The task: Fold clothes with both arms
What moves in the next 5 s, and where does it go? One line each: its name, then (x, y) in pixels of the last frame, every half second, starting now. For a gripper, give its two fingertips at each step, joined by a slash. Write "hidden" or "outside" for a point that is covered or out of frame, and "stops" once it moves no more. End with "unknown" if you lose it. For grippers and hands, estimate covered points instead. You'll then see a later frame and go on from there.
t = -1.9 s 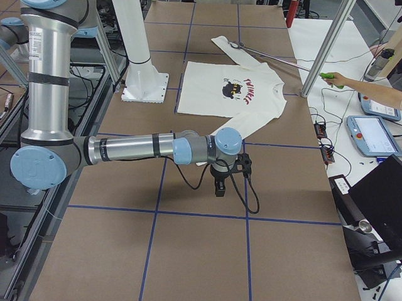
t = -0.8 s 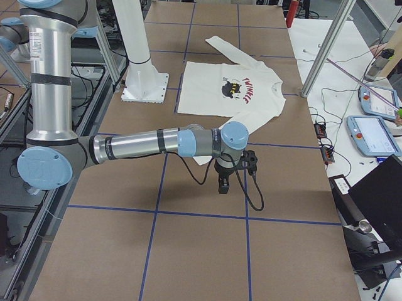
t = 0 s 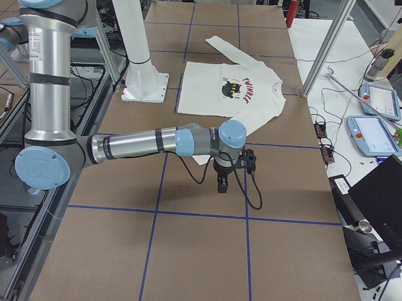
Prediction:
robot's left gripper: outside outside outside outside outside outside outside outside outside outside (225, 5)/(223, 9)
robot's right gripper: (219, 169)/(220, 189) (215, 161)/(217, 181) (208, 150)/(207, 167) (201, 152)/(199, 167) (200, 157)/(199, 169) (202, 159)/(201, 166) (201, 158)/(201, 159) (214, 125)/(214, 125) (231, 73)/(231, 73) (230, 55)/(230, 56) (234, 50)/(233, 58)

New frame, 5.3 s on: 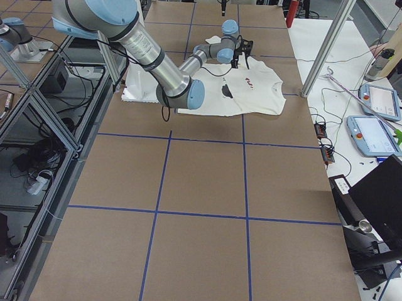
robot's left gripper: (223, 14)/(223, 18) (220, 26)/(221, 30) (217, 32)/(218, 38) (216, 35)/(217, 39) (215, 37)/(216, 40) (216, 40)/(216, 40) (228, 45)/(228, 45) (242, 69)/(242, 70) (236, 96)/(237, 97) (237, 85)/(243, 87) (232, 63)/(237, 65)
robot's right gripper: (240, 56)/(236, 69) (242, 73)/(237, 87) (241, 83)/(237, 97) (241, 85)/(236, 99) (241, 85)/(236, 99) (238, 86)/(234, 101) (237, 95)/(233, 111) (237, 103)/(233, 119) (235, 104)/(232, 121) (227, 99)/(223, 115) (201, 91)/(196, 105)

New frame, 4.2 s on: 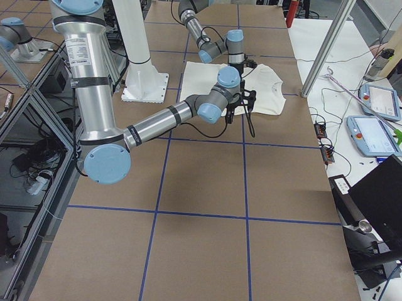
robot's left gripper: (236, 96)/(239, 97) (234, 72)/(240, 73) (231, 60)/(236, 62) (232, 61)/(236, 63) (229, 63)/(233, 66) (212, 64)/(214, 67) (192, 60)/(194, 64) (186, 61)/(188, 65) (186, 63)/(187, 66) (187, 64)/(187, 64) (186, 62)/(186, 62)
robot's right gripper: (234, 104)/(230, 120) (215, 94)/(211, 108) (190, 95)/(185, 106) (183, 104)/(179, 111) (182, 107)/(178, 114) (179, 111)/(179, 111) (179, 108)/(179, 108) stops

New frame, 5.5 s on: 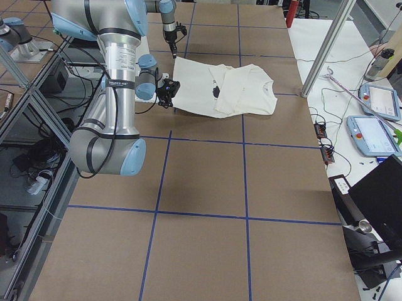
cream long-sleeved printed shirt: (224, 88) (231, 89) (238, 89) (243, 90) stops
robot's left gripper: (175, 59)/(175, 59) (193, 56)/(193, 56) (228, 55)/(228, 55) (249, 59)/(249, 59) (254, 60)/(254, 60) (253, 51)/(256, 55) (249, 48)/(251, 51) stops
robot's right gripper: (172, 106)/(172, 106) (191, 99)/(191, 99) (233, 104)/(232, 104) (256, 111)/(255, 111) (261, 112)/(261, 113) (255, 101)/(251, 109) (230, 107)/(222, 118) (225, 109)/(218, 119) (220, 114)/(218, 116) (198, 106)/(198, 106) (214, 107)/(212, 109)

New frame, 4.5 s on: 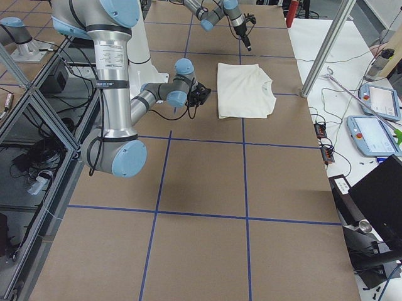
cream long-sleeved printed shirt: (246, 91) (246, 91) (246, 91) (246, 91) (243, 92) (225, 98) (207, 104) (202, 106) (202, 106) (205, 104) (215, 98)
robot's left gripper: (247, 48)/(250, 51) (247, 48)/(250, 51) (247, 48)/(250, 52) (247, 48)/(250, 52) (247, 48)/(250, 52) (244, 50)/(247, 53) (225, 59)/(229, 61) (207, 69)/(211, 72) (205, 74)/(208, 76) (207, 76)/(207, 76) (223, 68)/(224, 68)
robot's right gripper: (198, 106)/(198, 106) (215, 107)/(213, 110) (224, 109)/(217, 117) (225, 111)/(218, 118) (221, 112)/(220, 112) (181, 103)/(181, 103) (164, 102)/(161, 106) (180, 97)/(171, 109) (182, 99)/(172, 111) (183, 101)/(173, 112) (184, 98)/(175, 109)

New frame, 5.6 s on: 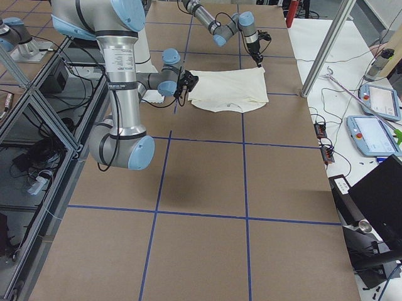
robot's left gripper: (259, 67)/(259, 68) (250, 59)/(254, 61) (246, 55)/(249, 57) (246, 55)/(249, 57) (246, 55)/(249, 57) (246, 55)/(249, 57) (245, 55)/(248, 57) (229, 61)/(233, 62) (203, 68)/(207, 70) (194, 71)/(198, 73) (193, 73)/(195, 74)
robot's right gripper: (190, 86)/(181, 98) (196, 88)/(188, 99) (199, 92)/(191, 103) (198, 94)/(191, 103) (196, 96)/(190, 104) (194, 99)/(193, 101) (195, 96)/(195, 96) stops

